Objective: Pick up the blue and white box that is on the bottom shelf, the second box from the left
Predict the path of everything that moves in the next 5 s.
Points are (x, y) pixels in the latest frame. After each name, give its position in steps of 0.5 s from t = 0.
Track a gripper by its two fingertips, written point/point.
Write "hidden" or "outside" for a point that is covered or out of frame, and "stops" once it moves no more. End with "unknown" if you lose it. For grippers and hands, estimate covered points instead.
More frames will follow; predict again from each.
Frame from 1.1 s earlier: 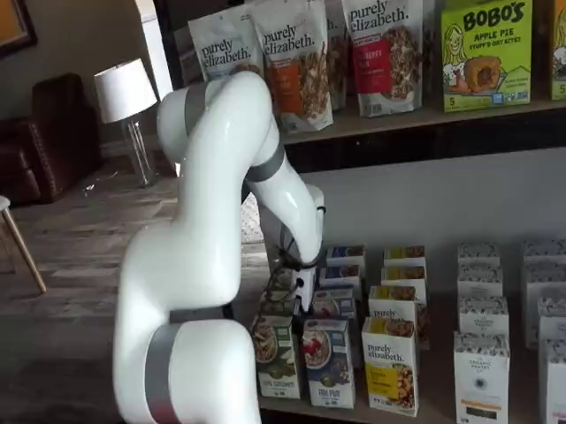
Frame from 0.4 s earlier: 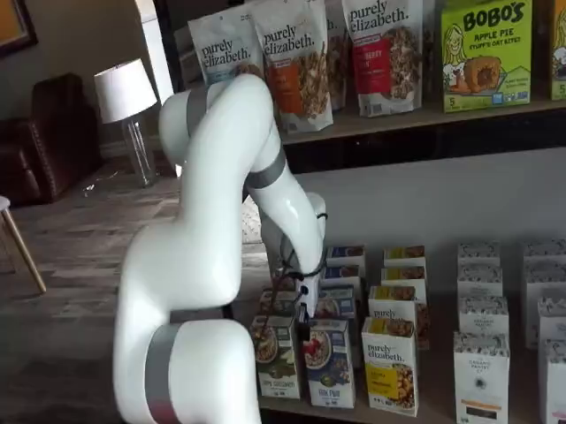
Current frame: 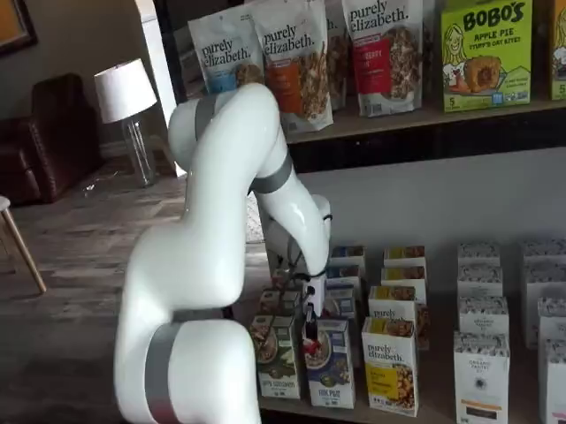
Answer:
gripper: (312, 336)/(318, 306) (318, 335)/(324, 306) (321, 333)/(326, 305) (324, 335)/(330, 308) (326, 340)/(331, 315) (326, 344)/(332, 320) (326, 346)/(331, 324) (327, 344)/(331, 327) stops

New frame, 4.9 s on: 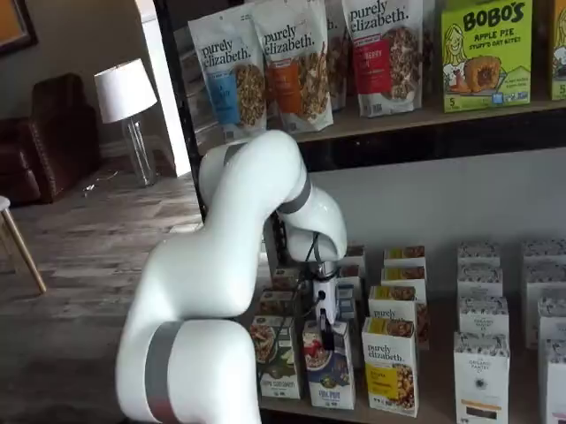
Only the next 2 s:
blue and white Flax Plus box: (329, 365) (328, 365) (323, 367) (320, 368) (315, 379)
gripper: (329, 343)/(332, 331) (328, 344)/(331, 332) (323, 345)/(326, 333) (320, 346)/(323, 333) (314, 356)/(318, 343)

